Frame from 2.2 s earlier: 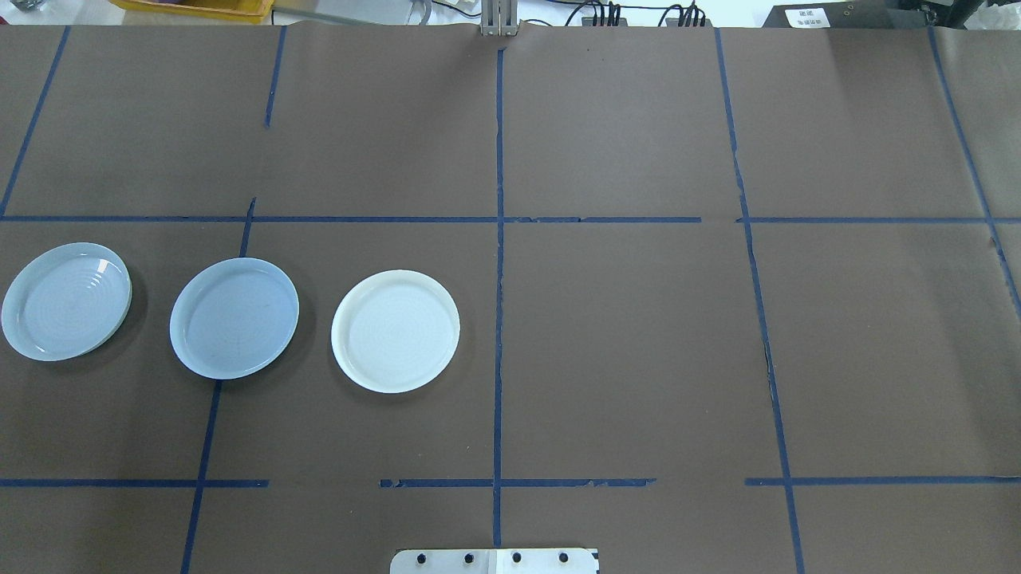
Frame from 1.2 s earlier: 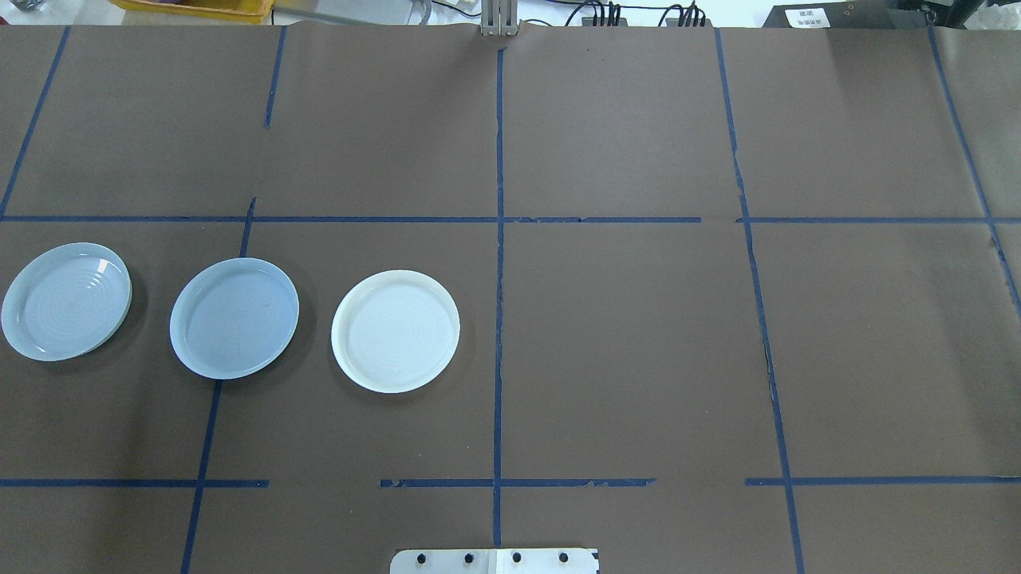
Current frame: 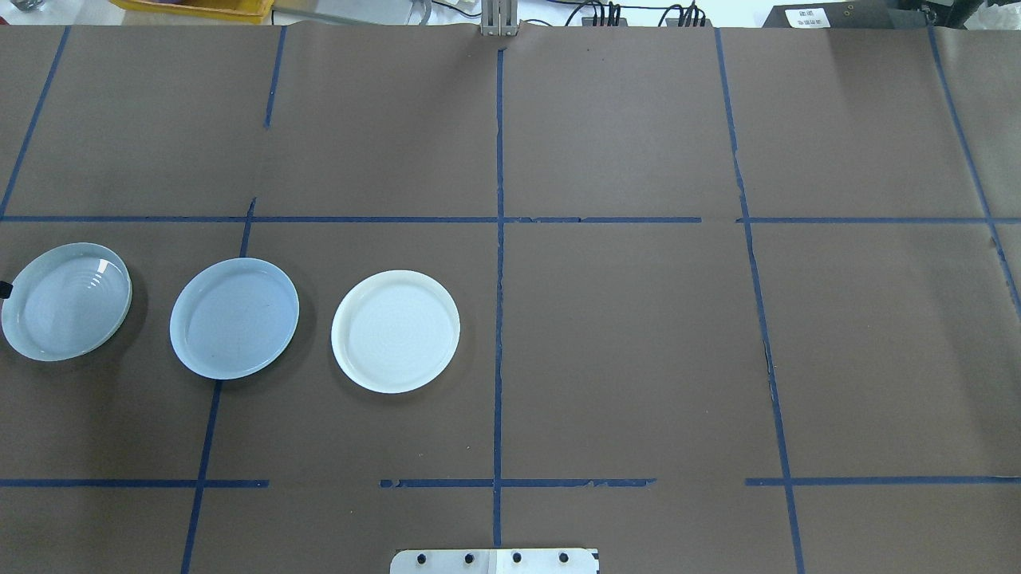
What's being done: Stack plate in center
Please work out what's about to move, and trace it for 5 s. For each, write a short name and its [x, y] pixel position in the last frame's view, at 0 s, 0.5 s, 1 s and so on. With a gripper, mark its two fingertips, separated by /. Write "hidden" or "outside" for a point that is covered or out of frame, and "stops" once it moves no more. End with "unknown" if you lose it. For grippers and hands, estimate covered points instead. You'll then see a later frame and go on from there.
light blue plate: [65, 301] [65, 301] [66, 303] [71, 312] [71, 302] [95, 259] [166, 268] [223, 297] [232, 316] stops
gripper: [11, 292]/[0, 311] [33, 304]/[0, 320] [32, 309]/[10, 317] [21, 314]/[13, 317] [18, 303]/[10, 307] [39, 267]/[32, 271] [107, 279]/[101, 282] [169, 297]/[154, 303] [199, 280]/[147, 296] [277, 258]/[219, 282] [350, 296]/[293, 323]

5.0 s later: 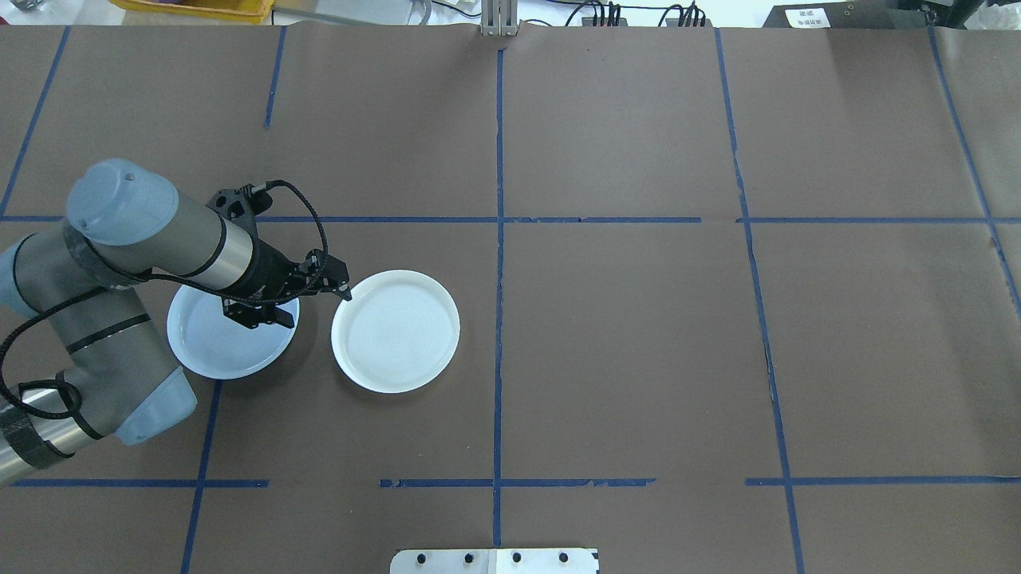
white plate: [396, 332] [396, 332] [396, 332] [399, 333] [387, 308] [311, 283] [238, 299] [215, 317] [227, 317] stops
gripper: [349, 295]/[292, 322] [362, 326]/[307, 350] [356, 342]/[325, 356] [348, 351]/[338, 356] [327, 325]/[322, 329] [248, 292]/[242, 297] [175, 298]/[169, 303] [154, 313]/[147, 317] [152, 306]/[126, 312] [61, 262]/[46, 274] outside

